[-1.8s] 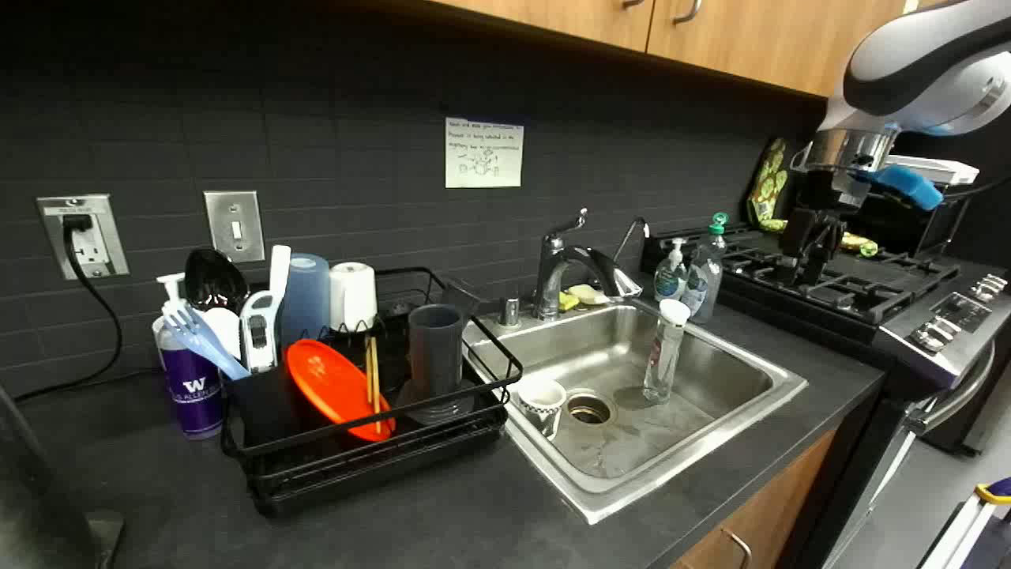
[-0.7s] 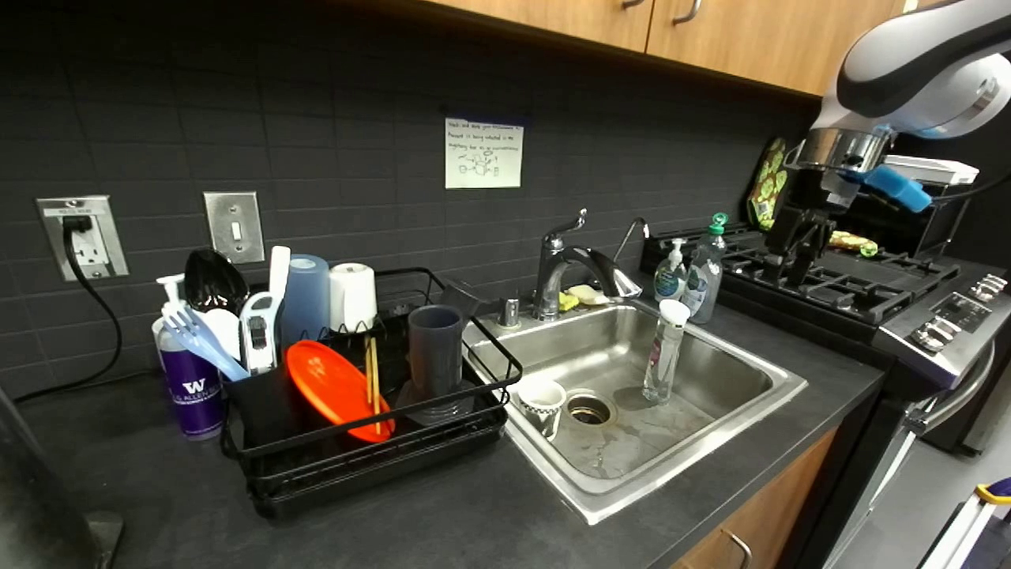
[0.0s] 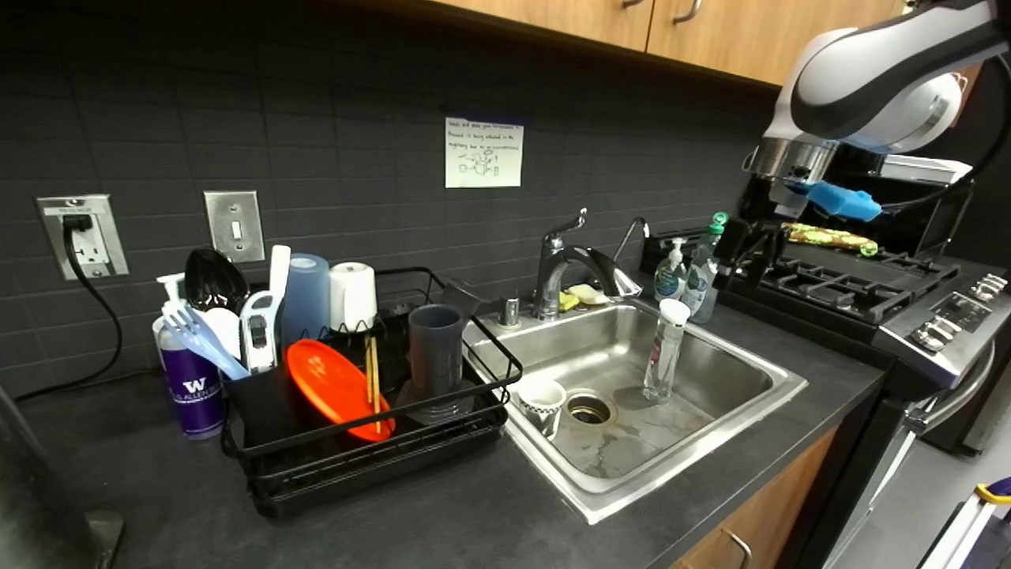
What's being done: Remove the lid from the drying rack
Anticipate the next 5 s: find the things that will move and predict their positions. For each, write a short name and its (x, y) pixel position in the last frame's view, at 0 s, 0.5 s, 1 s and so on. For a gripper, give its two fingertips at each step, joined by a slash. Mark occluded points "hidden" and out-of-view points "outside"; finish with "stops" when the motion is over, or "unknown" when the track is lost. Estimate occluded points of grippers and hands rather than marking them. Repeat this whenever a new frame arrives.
black robot gripper: (719, 288)/(750, 286) (704, 300)/(736, 295) (689, 316)/(720, 307) (669, 332)/(699, 318) (625, 340)/(659, 326) (568, 344)/(611, 329) (511, 346)/(565, 330) (455, 362)/(522, 343) (399, 385)/(478, 360) (345, 418)/(434, 383) (294, 450)/(394, 405)

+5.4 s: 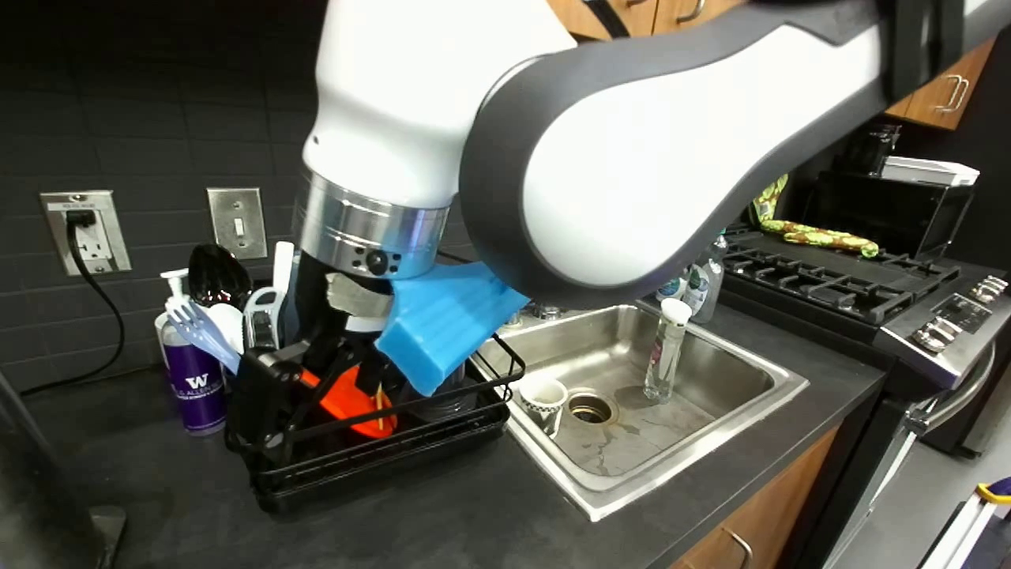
round red lid: (340, 389) (340, 389) (340, 389) (340, 389) (339, 387) (338, 382) (337, 378) (334, 365) (328, 353) (321, 355) (317, 370)
black robot gripper: (275, 468)/(376, 416) (282, 448)/(376, 401) (291, 438)/(379, 394) (302, 429)/(377, 391) (311, 420)/(371, 389) (318, 412)/(360, 388) (324, 403)/(349, 387) (322, 378)/(339, 366) (318, 351)/(335, 339) (323, 350)/(341, 337) (334, 363)/(351, 348)

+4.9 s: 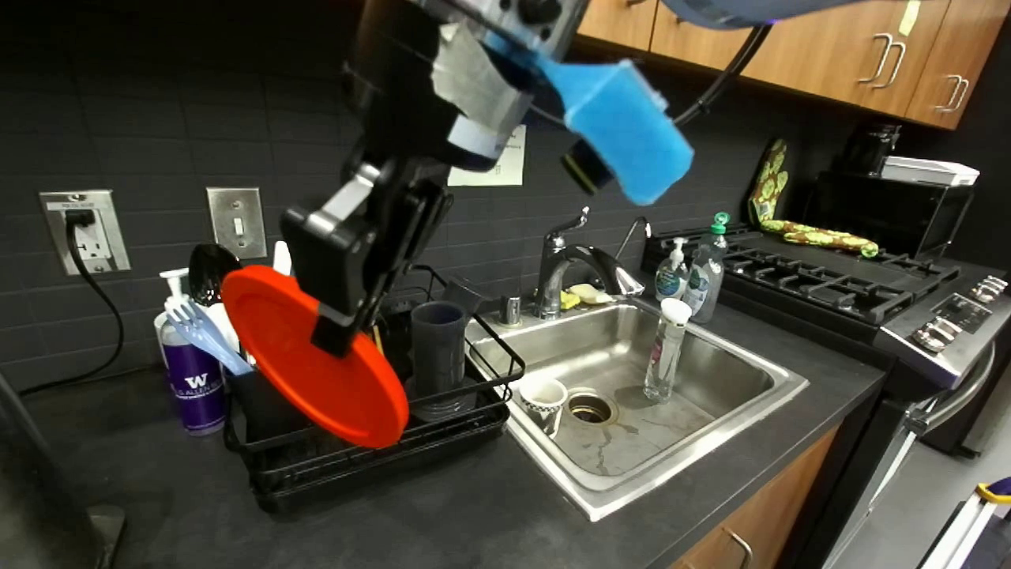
round red lid: (314, 357) (349, 440) (412, 493) (427, 510) (424, 515) (417, 532) (417, 543) (420, 552) stops
black robot gripper: (329, 349)/(346, 335) (377, 436)/(389, 420) (439, 492)/(444, 477) (452, 520)/(455, 506) (443, 540)/(446, 525) (427, 560)/(432, 549) (422, 567)/(428, 567) (419, 567)/(431, 567) (401, 567)/(437, 547) (412, 563)/(454, 501) (462, 533)/(494, 459)

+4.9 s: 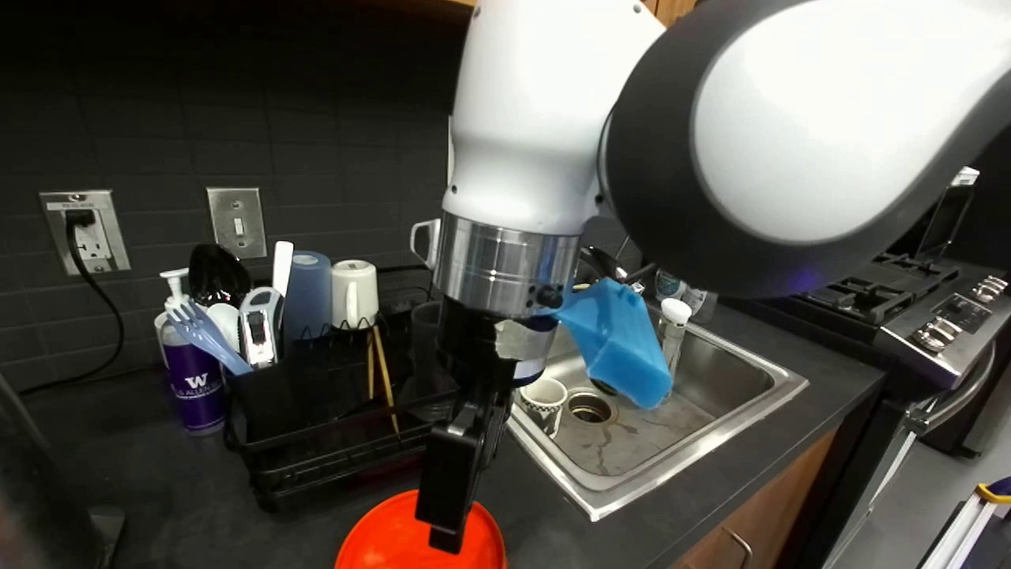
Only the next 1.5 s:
black robot gripper: (444, 548)/(479, 469) (512, 489)/(535, 429) (572, 437)/(589, 391) (629, 387)/(641, 354)

